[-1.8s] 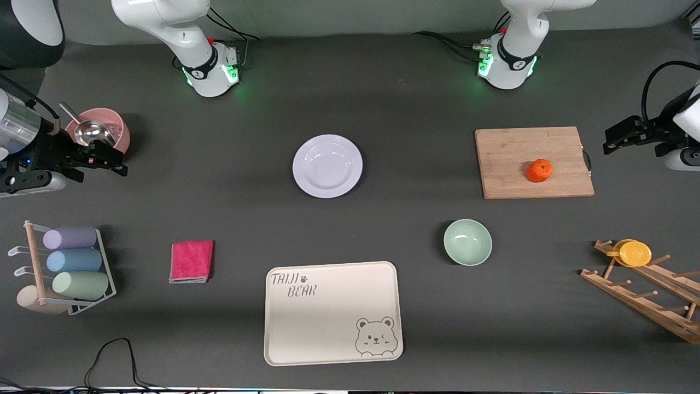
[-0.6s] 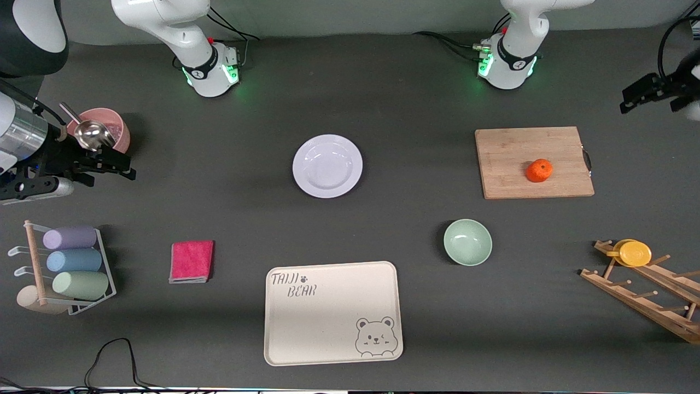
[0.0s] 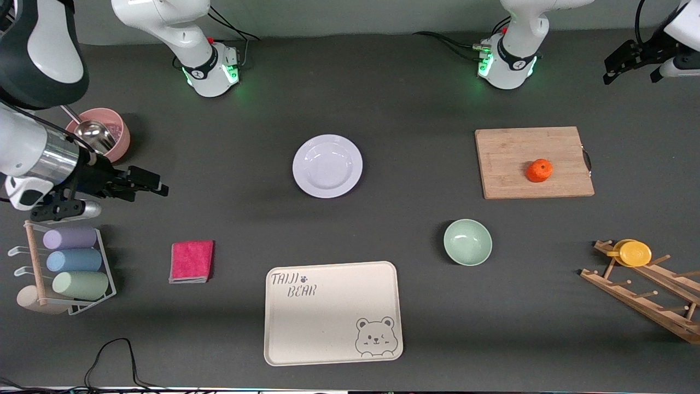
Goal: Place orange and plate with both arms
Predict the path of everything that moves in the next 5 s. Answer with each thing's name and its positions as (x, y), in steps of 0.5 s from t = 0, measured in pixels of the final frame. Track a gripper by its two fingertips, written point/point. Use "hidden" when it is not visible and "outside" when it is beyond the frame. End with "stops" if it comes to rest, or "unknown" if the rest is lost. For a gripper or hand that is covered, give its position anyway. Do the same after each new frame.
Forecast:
orange: (539, 171) (539, 171) (539, 171) (539, 171) (539, 171) (553, 168) (570, 164) (504, 145) (437, 126) (364, 126) (329, 147)
robot's left gripper: (606, 82)/(650, 80) (571, 125)/(608, 125) (546, 148)/(578, 148) (532, 164)/(562, 164) (525, 169)/(554, 170) (528, 171)/(550, 171) (557, 162)/(582, 162) (552, 140)/(581, 139) (426, 126)/(454, 122) (343, 127)/(368, 122) (318, 149)/(339, 143)
robot's right gripper: (137, 198)/(167, 193) (153, 206)/(183, 202) (165, 219)/(193, 217) (184, 235)/(208, 236) (175, 244)/(189, 249) (169, 253)/(175, 259) (171, 254)/(174, 258) (179, 247)/(178, 248) (174, 231)/(171, 230) (180, 220)/(175, 219) (198, 210)/(191, 205)

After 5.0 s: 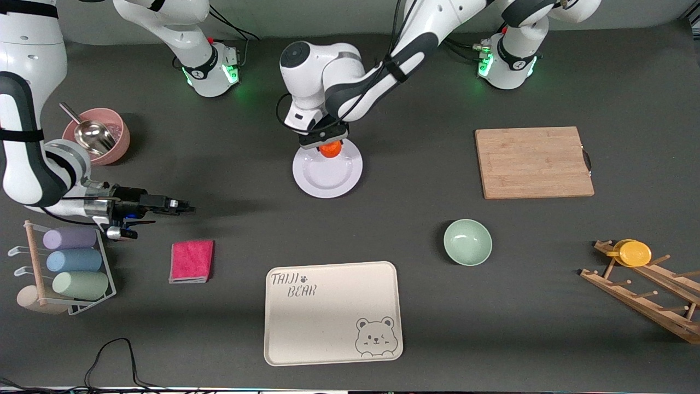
orange: (329, 147) (328, 157) (326, 164) stops
robot's left gripper: (319, 148)/(339, 142) (317, 161)/(337, 155) (314, 163)/(334, 158) (310, 169)/(337, 162) (332, 154)/(366, 145) (447, 159)/(488, 148) (559, 157)/(604, 148) (602, 160)/(648, 154) (613, 160)/(660, 156) (605, 164)/(654, 162) (604, 164)/(652, 162)
robot's right gripper: (196, 211)/(190, 206) (208, 208)/(203, 202) (223, 207)/(218, 199) (249, 187)/(246, 179) (272, 184)/(269, 175) (290, 184)/(289, 171) (296, 185)/(294, 172) (303, 182)/(303, 172) stops

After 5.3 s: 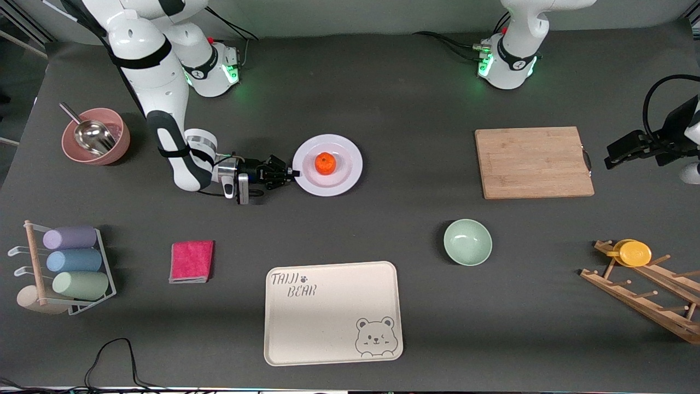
orange: (325, 163) (322, 158) (323, 158) (314, 164) (308, 177) (303, 205) (298, 248) (309, 292) (320, 300) stops
white plate: (327, 165) (327, 164) (327, 165) (318, 172) (312, 185) (308, 215) (303, 261) (312, 306) (323, 312) (327, 311) (329, 310)
robot's right gripper: (300, 177)/(301, 173) (300, 175)/(300, 173) (300, 174)/(300, 174) (294, 175)/(295, 174) (280, 193)/(280, 193) (273, 219)/(272, 219) (256, 273)/(256, 272) (276, 313)/(276, 313) (287, 316)/(287, 316) (298, 311)/(298, 311) (299, 311)/(299, 311)

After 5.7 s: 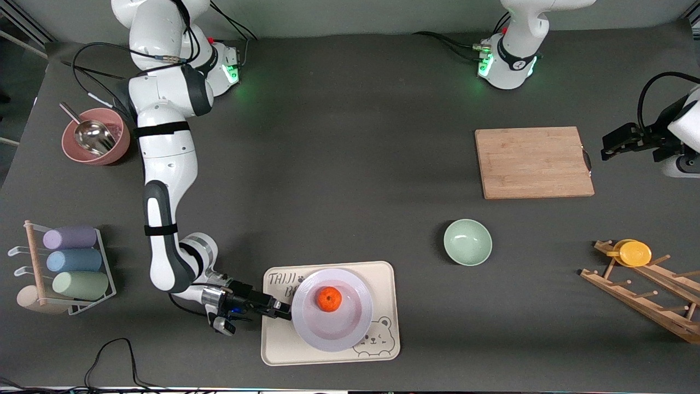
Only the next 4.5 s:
robot's right gripper: (294, 317)/(292, 310) (283, 324)/(283, 313) (261, 316)/(269, 307) (228, 286)/(245, 277) (161, 243)/(188, 231) (99, 197)/(134, 189) (100, 173)/(134, 171) (96, 167)/(131, 166) (97, 167)/(134, 166) (100, 165)/(138, 163)

